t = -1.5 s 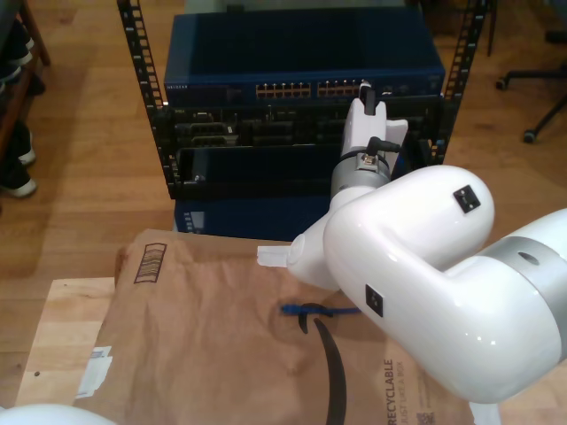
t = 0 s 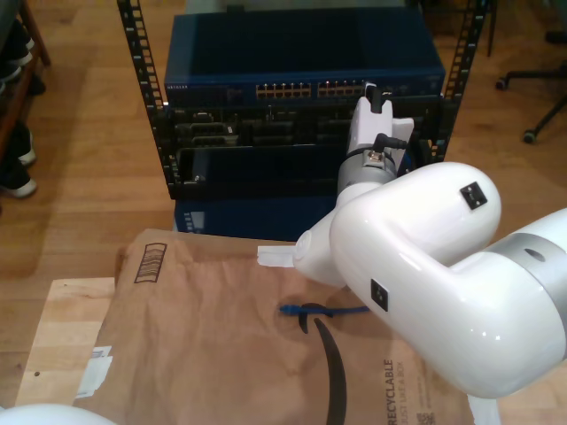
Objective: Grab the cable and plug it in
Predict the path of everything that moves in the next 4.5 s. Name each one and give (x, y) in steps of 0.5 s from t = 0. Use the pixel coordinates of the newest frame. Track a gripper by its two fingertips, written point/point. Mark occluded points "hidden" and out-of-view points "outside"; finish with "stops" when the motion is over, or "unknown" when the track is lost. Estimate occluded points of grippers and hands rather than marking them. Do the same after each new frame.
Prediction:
robot's right gripper: (372, 95)/(371, 100) (369, 88)/(367, 93) (370, 78)/(365, 103) (384, 126)/(384, 169) (529, 156)/(553, 207) outside outside outside outside outside

